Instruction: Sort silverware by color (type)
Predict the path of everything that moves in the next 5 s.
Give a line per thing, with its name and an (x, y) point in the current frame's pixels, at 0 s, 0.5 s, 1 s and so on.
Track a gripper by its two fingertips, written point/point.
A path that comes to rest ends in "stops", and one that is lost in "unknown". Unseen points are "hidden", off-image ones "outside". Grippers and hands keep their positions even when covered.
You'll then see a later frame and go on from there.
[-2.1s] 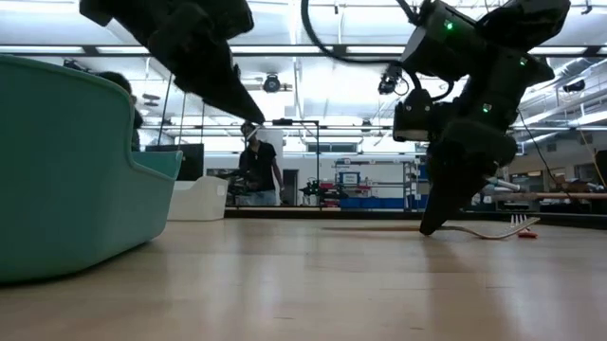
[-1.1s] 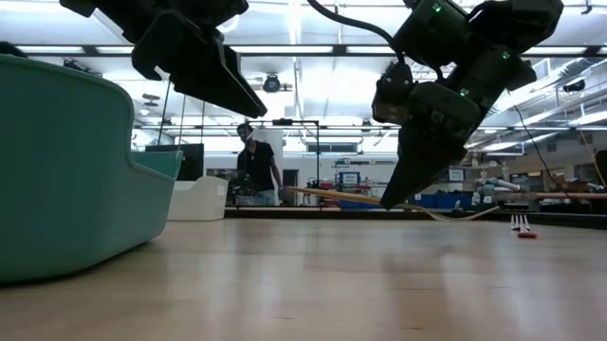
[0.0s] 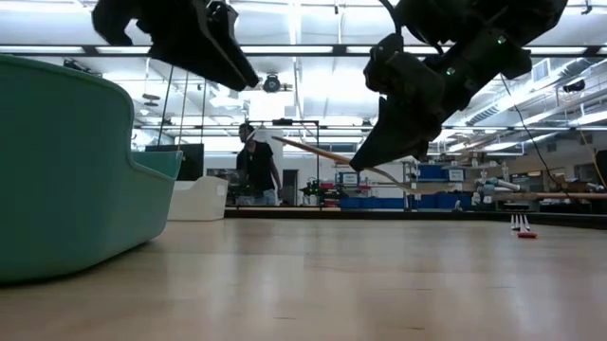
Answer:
gold fork: (366, 168) (364, 166) (362, 162) (367, 155) (373, 149) (376, 147) (376, 148) (355, 156) (317, 136) (260, 135) hidden
robot's left gripper: (255, 80)/(244, 83) (277, 75)/(266, 79) (299, 77)/(287, 89) (312, 110)/(296, 135) (314, 114)/(305, 129) (312, 121)/(308, 126) (310, 123)/(308, 125) (287, 140)/(285, 142) (261, 120)/(259, 122) (204, 121)/(201, 122) (170, 90)/(167, 90)
robot's right gripper: (352, 166)/(353, 167) (350, 164)/(351, 165) (347, 161)/(348, 162) (341, 149)/(342, 151) (335, 137)/(335, 139) (333, 131)/(333, 132) (332, 129)/(333, 135) (333, 120)/(336, 138) (331, 110)/(333, 134) (330, 93)/(330, 118) (332, 99)/(332, 123)

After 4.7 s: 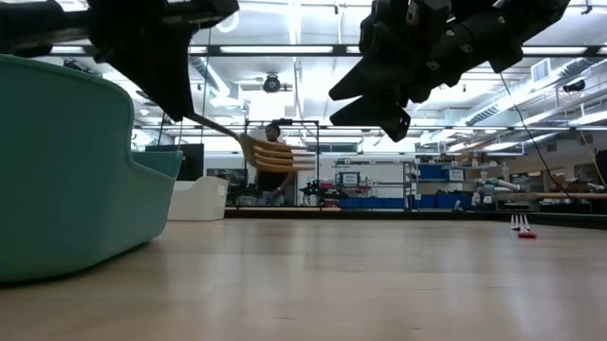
robot's left gripper: (187, 117)/(184, 119) (152, 80)/(149, 80) (72, 54)/(68, 53) outside outside outside outside outside outside outside outside
robot's right gripper: (331, 94)/(331, 119) (332, 100)/(332, 124) (337, 107)/(336, 129) (335, 112)/(336, 131) (336, 117)/(337, 134) (356, 147)/(351, 156) (338, 124)/(339, 140) (327, 94)/(329, 114) stops

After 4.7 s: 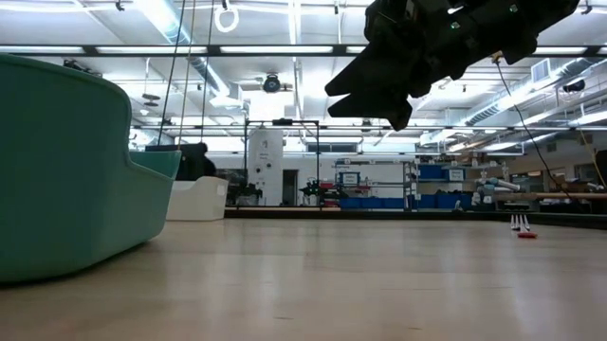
robot's right gripper: (326, 90)/(329, 111) (326, 89)/(329, 111) (327, 86)/(329, 108) (325, 84)/(328, 106) (322, 78)/(325, 100) (322, 78)/(325, 101) (321, 75)/(323, 97) (321, 74)/(323, 97) (318, 67)/(321, 91) stops

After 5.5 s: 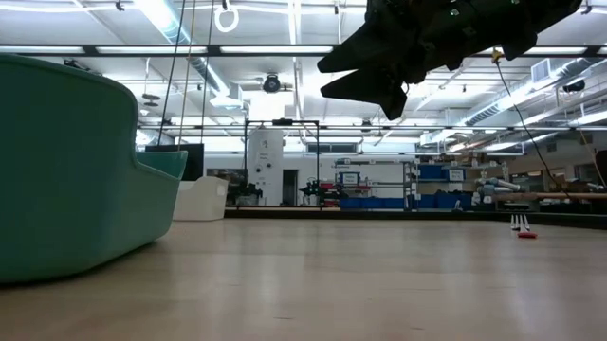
silver fork with red handle: (524, 229) (524, 229) (524, 229) (524, 229) (524, 229) (524, 229) (524, 229) (524, 229) (524, 229) (529, 229) (513, 221)
robot's left gripper: outside (14, 66)/outside (115, 74)/(86, 80) (160, 63)/(138, 71) (168, 102)/(145, 113) (190, 77)/(178, 81) (193, 83)/(183, 88) (194, 83)/(183, 88) (191, 85)/(180, 90) (190, 86)/(179, 92) (188, 88)/(176, 92)
robot's right gripper: (319, 67)/(321, 91) (325, 99)/(333, 118) (336, 126)/(346, 141) (364, 169)/(379, 177) (395, 190)/(411, 194) (461, 195)/(478, 193) (511, 201)/(510, 194) (542, 212)/(524, 208) (540, 229)/(520, 227) (542, 237)/(539, 237) (521, 229)/(521, 229)

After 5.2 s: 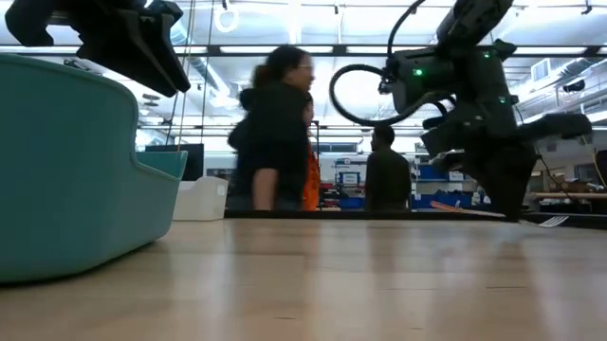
silver fork with red handle: (501, 216) (458, 195) (388, 134) (318, 74) (304, 71) (305, 79) (305, 76) (305, 76) (305, 80) (278, 93) (232, 113)
robot's left gripper: (187, 88)/(175, 92) (180, 91)/(161, 97) (206, 59)/(184, 70) (249, 50)/(234, 71) (280, 34)/(267, 58) (296, 52)/(283, 74) (300, 63)/(287, 83) (300, 66)/(290, 81) (294, 75)/(293, 76) (242, 126)/(242, 127) (211, 115)/(211, 116)
robot's right gripper: (514, 222)/(514, 222) (465, 198)/(464, 198) (350, 134)/(351, 135) (292, 61)/(292, 62) (296, 73)/(296, 74) (296, 76)/(296, 77) (293, 71)/(293, 72) (292, 69)/(292, 70) (292, 69)/(292, 70) (283, 65)/(286, 79) (288, 86)/(293, 96)

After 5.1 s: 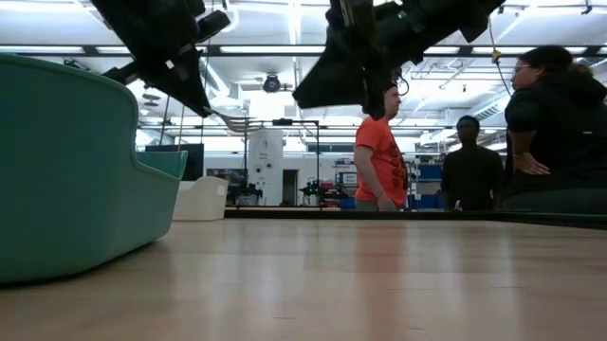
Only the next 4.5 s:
silver fork with red handle: (223, 117) (215, 126) (208, 133) (207, 128) (204, 127) (196, 129) (185, 138) (172, 158) hidden hidden
robot's left gripper: (208, 114)/(208, 114) (200, 133)/(200, 134) (203, 126)/(202, 126) (204, 122)/(204, 122) (199, 124)/(198, 124) (187, 124)/(187, 125) (173, 134)/(172, 134) (171, 151)/(171, 151) (170, 171)/(170, 172) (169, 175)/(168, 176)
robot's right gripper: (293, 95)/(297, 103) (304, 109)/(309, 117) (315, 125)/(318, 132) (318, 131)/(322, 137) (319, 130)/(322, 136) (319, 128)/(323, 135) (319, 128)/(323, 135) (316, 123)/(320, 130) stops

